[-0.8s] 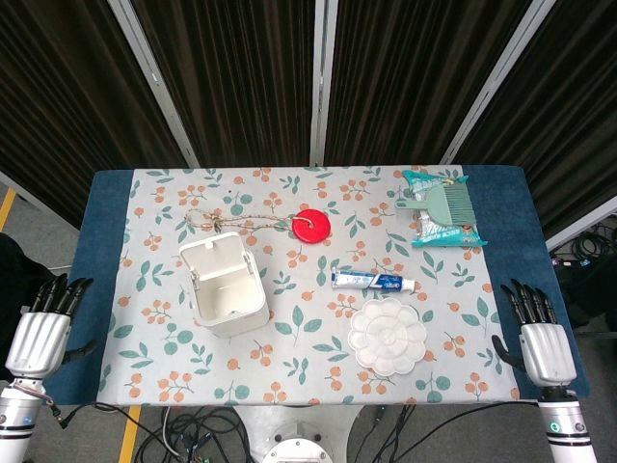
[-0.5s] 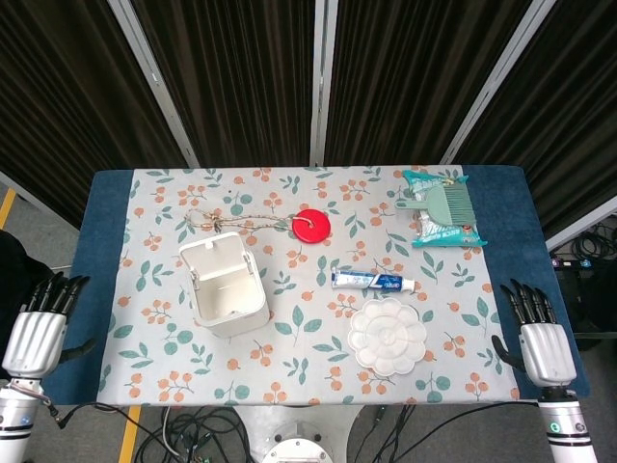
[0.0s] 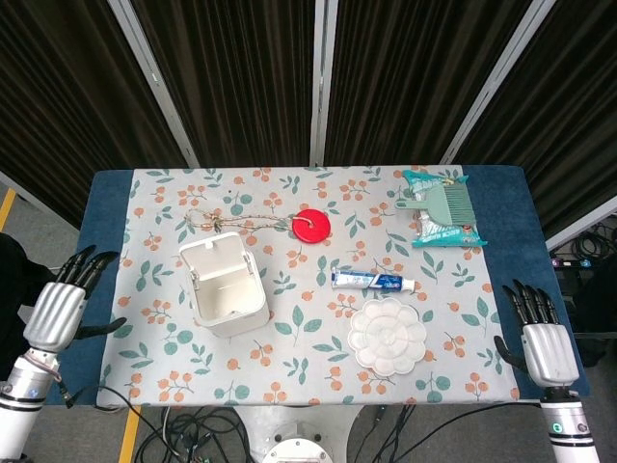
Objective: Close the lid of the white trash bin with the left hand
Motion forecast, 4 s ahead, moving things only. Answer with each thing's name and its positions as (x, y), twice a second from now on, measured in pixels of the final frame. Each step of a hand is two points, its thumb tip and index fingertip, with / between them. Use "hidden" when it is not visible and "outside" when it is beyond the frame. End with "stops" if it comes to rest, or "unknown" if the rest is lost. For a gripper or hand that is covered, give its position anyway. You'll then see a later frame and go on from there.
white trash bin lid: (214, 256) (214, 256) (215, 258) (217, 267) (223, 280) (226, 285) stops
left robot hand: (125, 319)/(119, 254) (162, 282)/(167, 235) (194, 273)/(204, 227) (212, 295)/(225, 239) (223, 323)/(236, 264) (222, 338)/(235, 281) (223, 342)/(237, 287) (219, 335)/(232, 278) (133, 322)/(121, 265)

